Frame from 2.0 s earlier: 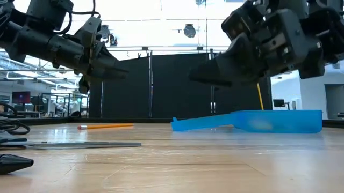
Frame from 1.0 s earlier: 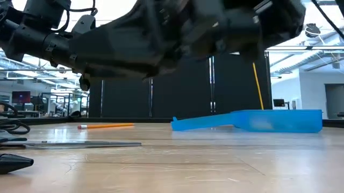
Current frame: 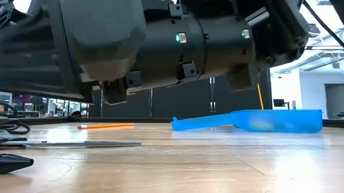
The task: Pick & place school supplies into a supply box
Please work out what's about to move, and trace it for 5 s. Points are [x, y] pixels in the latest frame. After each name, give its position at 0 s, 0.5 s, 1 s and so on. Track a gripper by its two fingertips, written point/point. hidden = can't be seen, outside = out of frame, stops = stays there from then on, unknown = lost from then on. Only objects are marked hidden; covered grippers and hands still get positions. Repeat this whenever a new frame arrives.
black pen: [10, 164] [10, 164] hidden hidden hidden hidden hidden hidden [30, 70] [108, 55] [193, 63]
robot's left gripper: [128, 75]/[129, 71] [127, 74]/[128, 69] [126, 77]/[127, 72] [126, 77]/[127, 73] [126, 77]/[127, 73] [126, 77]/[127, 73] [125, 79]/[126, 75] [125, 80]/[126, 76] stops
robot's right gripper: outside outside outside outside outside outside outside outside outside [122, 48]/[124, 48] [204, 67]/[205, 67]

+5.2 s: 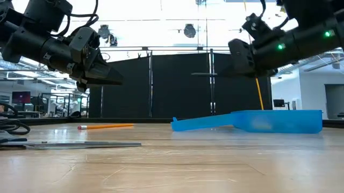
black pen: [215, 75] [229, 86] [243, 97] [253, 111] [262, 123] [266, 127] stops
robot's left gripper: [124, 82]/[125, 78] [123, 83]/[125, 79] [123, 84]/[124, 81] [123, 84]/[124, 81] [123, 84]/[124, 81] [124, 82]/[125, 78] [107, 97]/[111, 95] [98, 96]/[101, 95] [96, 110]/[99, 111] [95, 123]/[99, 123] [92, 129]/[96, 129]
robot's right gripper: [219, 78]/[220, 78] [238, 95]/[239, 95] [248, 100]/[249, 100] [255, 113]/[256, 113] [250, 111]/[253, 112] [220, 59]/[222, 61] [223, 46]/[224, 47] [225, 41]/[226, 42] stops

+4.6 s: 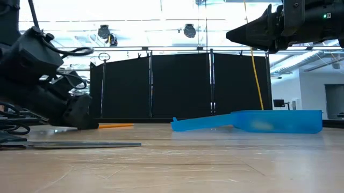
orange pencil: [106, 126] [106, 126] [107, 126] [107, 126] [109, 126] [110, 126] [116, 117] [123, 108] [129, 99] [162, 83] [191, 67]
robot's left gripper: [95, 125]/[99, 126] [91, 130]/[96, 130] [90, 134]/[91, 134] [93, 133]/[93, 133] [96, 130]/[97, 130] [97, 130]/[98, 130] [103, 123]/[103, 123] [107, 115]/[107, 115] [121, 99]/[121, 98] [154, 81]/[155, 80] [182, 64]/[182, 63]
robot's right gripper: [225, 41]/[226, 43] [225, 42]/[226, 43] [225, 42]/[226, 43] [225, 42]/[226, 44] [225, 42]/[226, 44] [225, 42]/[226, 44] [225, 42]/[226, 44] [225, 42]/[226, 44] [225, 41]/[226, 43] [235, 17]/[235, 19] [242, 2]/[242, 5]

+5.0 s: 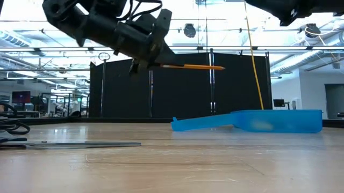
orange pencil: [191, 67] [197, 72] [234, 82] [238, 94] [241, 99] [242, 96] [243, 94] [244, 92] [260, 119] [264, 127] [264, 127]
robot's left gripper: [182, 64]/[182, 63] [188, 69]/[189, 68] [225, 78]/[226, 77] [231, 98]/[232, 97] [234, 93]/[234, 93] [235, 90]/[236, 90] [235, 89]/[236, 88] [236, 86]/[237, 86] [236, 87]/[239, 85] [238, 86]/[239, 86] [233, 94]/[235, 93]
robot's right gripper: [242, 2]/[242, 5] outside outside outside outside outside outside outside outside outside outside

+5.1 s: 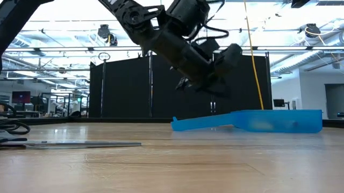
robot's left gripper: [230, 94]/[232, 93] [189, 87]/[190, 87] [149, 84]/[150, 83] [129, 80]/[128, 79] [107, 72]/[106, 71] [100, 65]/[99, 63] [99, 61]/[98, 60] [98, 66]/[97, 64] stops
robot's right gripper: outside outside [227, 25]/[225, 28] [165, 40]/[164, 43] [67, 46]/[70, 50] outside outside outside outside outside outside

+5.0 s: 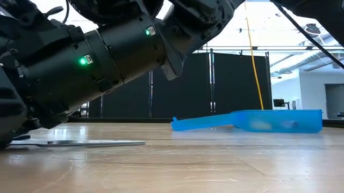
black-handled scissors: [61, 143] [66, 140] [73, 138] [76, 126] [81, 108] [106, 99] [145, 101] [160, 128] [160, 131] stops
robot's left gripper: [98, 68]/[98, 67] [98, 69]/[98, 68] [98, 71]/[98, 69] [98, 71]/[97, 69] [98, 72]/[98, 71] [99, 76]/[99, 74] [100, 78]/[100, 76] [99, 79]/[99, 78] [100, 79]/[99, 77] [99, 81]/[99, 80] [98, 83]/[98, 82]
robot's right gripper: outside outside outside outside [7, 99]/[7, 99] [53, 82]/[53, 82] [131, 56]/[131, 56] [144, 50]/[144, 50] [124, 92]/[129, 94] [113, 111]/[119, 113] [106, 138]/[112, 136]

